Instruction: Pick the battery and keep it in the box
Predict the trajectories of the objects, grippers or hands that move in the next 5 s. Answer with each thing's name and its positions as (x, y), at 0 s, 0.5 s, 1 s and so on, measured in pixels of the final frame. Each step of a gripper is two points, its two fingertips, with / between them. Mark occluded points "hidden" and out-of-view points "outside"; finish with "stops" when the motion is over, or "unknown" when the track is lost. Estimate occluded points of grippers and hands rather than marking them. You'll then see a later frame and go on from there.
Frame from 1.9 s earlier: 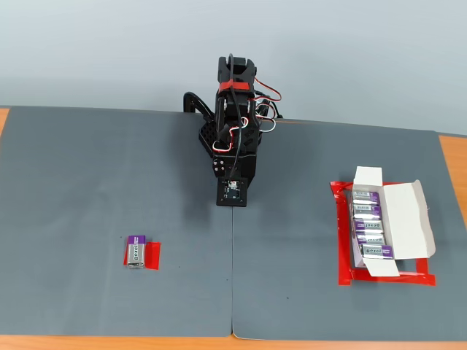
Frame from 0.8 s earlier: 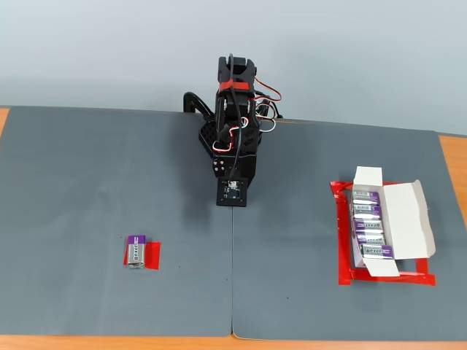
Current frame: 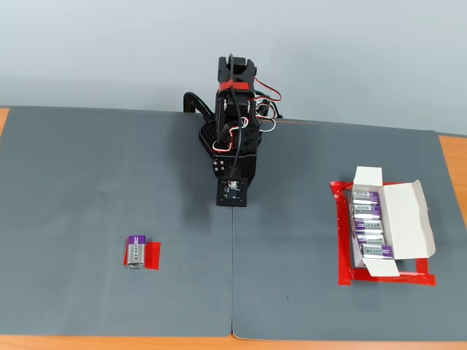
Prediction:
gripper: (232, 205)/(232, 205) (232, 205)/(232, 205) (233, 203)/(233, 203) (217, 218)/(217, 218) (175, 221)/(175, 221) (159, 238)/(159, 238) (142, 238)/(142, 238) (143, 240)/(129, 238) (138, 250)/(108, 246) (138, 255)/(108, 252) (145, 249)/(117, 245)

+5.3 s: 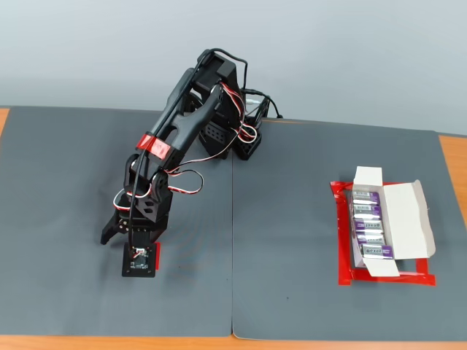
purple and silver 9V battery: (136, 252) (136, 252) hidden hidden hidden (201, 268) (280, 248) (359, 228) (379, 215) (382, 206) (378, 208)
gripper: (145, 249)/(117, 245) (146, 249)/(118, 246) (146, 249)/(136, 248) (146, 249)/(136, 248) (154, 252)/(143, 250) (203, 266)/(191, 265) (286, 263)/(276, 267) (360, 230)/(355, 236) (383, 204)/(381, 211) (377, 201)/(376, 209) (371, 205)/(370, 213)

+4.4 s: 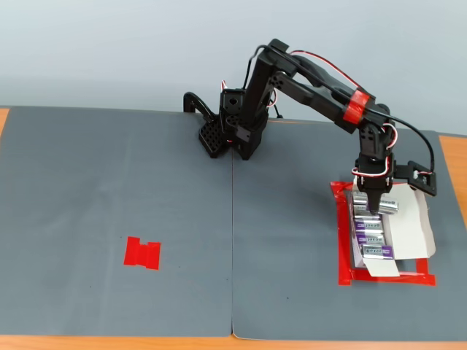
purple and silver 9V battery: (382, 206) (378, 208) (374, 210) (370, 212) stops
gripper: (379, 201)/(378, 208) (373, 205)/(371, 212) (371, 206)/(369, 213) (371, 206)/(368, 221) (383, 201)/(383, 202) (333, 203)/(333, 203) (257, 195)/(257, 195) (233, 200)/(233, 200) (230, 216)/(230, 216) (231, 205)/(231, 205) (231, 205)/(231, 205)

